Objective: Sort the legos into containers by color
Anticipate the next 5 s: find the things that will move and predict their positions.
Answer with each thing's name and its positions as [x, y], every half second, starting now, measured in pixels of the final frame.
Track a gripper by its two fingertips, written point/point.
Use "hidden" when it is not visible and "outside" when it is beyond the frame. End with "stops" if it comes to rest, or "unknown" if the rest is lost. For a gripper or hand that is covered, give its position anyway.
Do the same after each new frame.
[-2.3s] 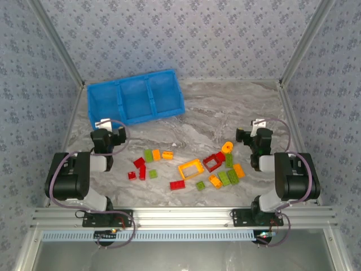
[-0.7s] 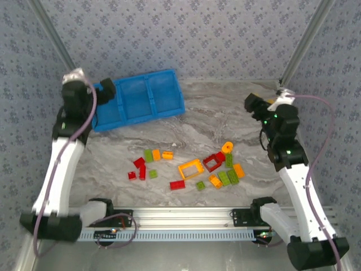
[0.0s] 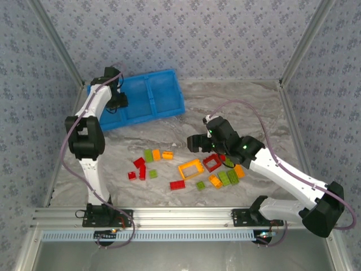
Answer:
blue three-compartment bin: [136, 100] [160, 104] [185, 110] [189, 109] stops
round orange lego: hidden hidden hidden hidden [227, 148] [227, 146] [225, 134] [223, 123] [218, 119] stops
robot's left gripper: [117, 108]/[123, 106] [134, 108]/[136, 108] [169, 116]/[171, 116] [172, 114]/[174, 113] [170, 113]/[178, 112] [175, 118]/[190, 117] [177, 157]/[191, 161] [180, 154]/[193, 158] [179, 165]/[192, 169] [195, 161]/[204, 166] [180, 159]/[188, 164]
robot's right gripper: [191, 140]/[210, 138] [200, 140]/[219, 138] [217, 143]/[238, 145] [228, 144]/[247, 150] [225, 142]/[241, 150] [222, 143]/[235, 150] [225, 144]/[232, 148] [222, 118]/[229, 121] [215, 115]/[227, 119] [229, 116]/[242, 121] [221, 161]/[234, 163]

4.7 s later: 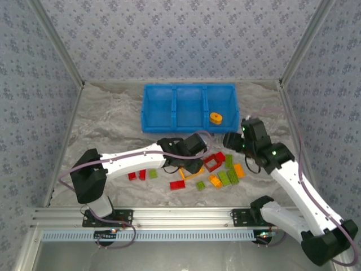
red lego window frame: [212, 163] [212, 163] [212, 163] [212, 163] [212, 163] [212, 161] [187, 133] [165, 108] [162, 103] [165, 106] [166, 109]
robot's left gripper: [189, 160]/[197, 165] [181, 161]/[188, 167] [186, 163]/[193, 169] [203, 156]/[209, 161] [206, 157]/[209, 160] [207, 158]/[208, 159] [190, 136]/[190, 137] [151, 101]/[152, 101] [154, 102]/[154, 102] [160, 106]/[160, 106] [158, 108]/[165, 107]
robot's right gripper: [227, 138]/[240, 142] [221, 163]/[233, 165] [221, 163]/[233, 166] [227, 162]/[239, 165] [228, 162]/[240, 166] [228, 162]/[240, 166] [222, 157]/[234, 160] [183, 148]/[196, 142] [179, 143]/[194, 137] [187, 145]/[202, 141] [204, 148]/[219, 146]

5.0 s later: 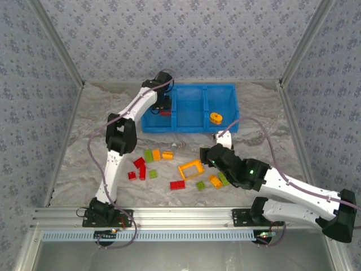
long green lego brick: hidden hidden hidden [229, 161] [229, 160] [224, 151] [195, 126] [189, 120] hidden [188, 121] [188, 121]
robot's left gripper: [158, 107]/[165, 107] [162, 99]/[174, 98] [184, 156]/[195, 161] [188, 167]/[200, 172] [188, 166]/[200, 171] [186, 161]/[199, 165] [152, 148]/[166, 149] [126, 160]/[139, 157] [129, 169]/[141, 166] [129, 166]/[142, 160] [132, 165]/[145, 159]
robot's right gripper: [204, 148]/[220, 147] [228, 160]/[243, 163] [227, 163]/[240, 166] [224, 161]/[236, 161] [225, 162]/[233, 162] [224, 150]/[230, 150] [189, 122]/[195, 122] [184, 120]/[194, 120] [180, 121]/[192, 119] [179, 159]/[191, 155] [172, 163]/[184, 158]

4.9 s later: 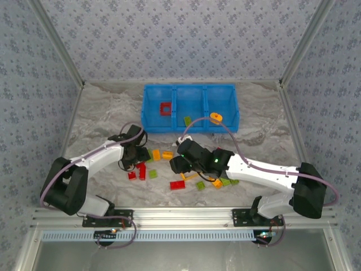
red sloped lego brick: [139, 163] [140, 163] [141, 157] [147, 134] [161, 122] [164, 124] hidden [164, 124] stops
orange lego window frame: [191, 169] [191, 169] [191, 169] [191, 169] [191, 169] [191, 169] [191, 169] [190, 170] [202, 150] [214, 122] [221, 98]
robot's left gripper: [132, 165]/[145, 159] [134, 163]/[144, 158] [134, 162]/[142, 158] [143, 128]/[152, 125] [155, 121]/[164, 119] [153, 120]/[165, 117] [162, 134]/[175, 135] [165, 169]/[177, 172] [167, 167]/[180, 170] [199, 147]/[213, 152] [204, 129]/[218, 133]
robot's right gripper: [174, 162]/[186, 157] [172, 163]/[184, 158] [172, 163]/[184, 157] [177, 148]/[190, 143] [178, 143]/[192, 140] [189, 148]/[203, 145] [198, 163]/[207, 161] [199, 168]/[204, 167] [203, 161]/[204, 161] [232, 120]/[233, 120] [233, 100]/[233, 100]

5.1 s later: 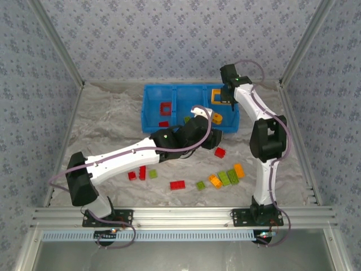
orange lego window frame: [222, 97] [218, 100] [219, 106] stops
narrow red lego brick: [142, 172] [142, 172] [142, 172] [142, 172] [142, 172] [142, 172] [151, 138] [155, 109] [155, 106] hidden hidden
robot's left gripper: [203, 129]/[218, 132] [201, 132]/[215, 135] [180, 139]/[194, 141] [133, 162]/[146, 160] [135, 167]/[146, 166] [139, 169]/[145, 169] [148, 133]/[153, 133] [151, 105]/[156, 105] [153, 101]/[162, 101] [151, 96]/[164, 95] [181, 148]/[193, 154]
robot's right gripper: [232, 99]/[233, 99] [226, 102]/[227, 102] [221, 102]/[228, 101] [210, 100]/[222, 99] [182, 175]/[193, 168] [180, 175]/[191, 169] [185, 161]/[196, 156] [178, 148]/[191, 143] [169, 148]/[182, 141] [207, 144]/[221, 144] [231, 164]/[247, 179]

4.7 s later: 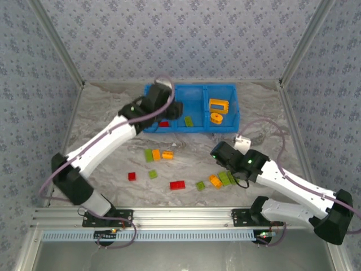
long green lego brick: [232, 177] [232, 177] [232, 177] hidden hidden hidden hidden [189, 112] stops
robot's left gripper: [164, 105]/[178, 107] [187, 163]/[198, 172] [186, 163]/[197, 171] [180, 158]/[192, 166] [155, 147]/[170, 150] [153, 149]/[168, 151] [137, 156]/[152, 154] [121, 182]/[135, 177] [127, 180]/[135, 178] [134, 165]/[139, 164] [156, 124]/[161, 124]
robot's right gripper: [224, 155]/[240, 161] [228, 165]/[241, 182] [229, 169]/[237, 185] [229, 167]/[235, 177] [191, 118]/[202, 122] [187, 109]/[197, 113] [182, 105]/[196, 111] [171, 136]/[187, 133] [179, 165]/[194, 159] [180, 163]/[195, 158] [190, 149]/[206, 147]

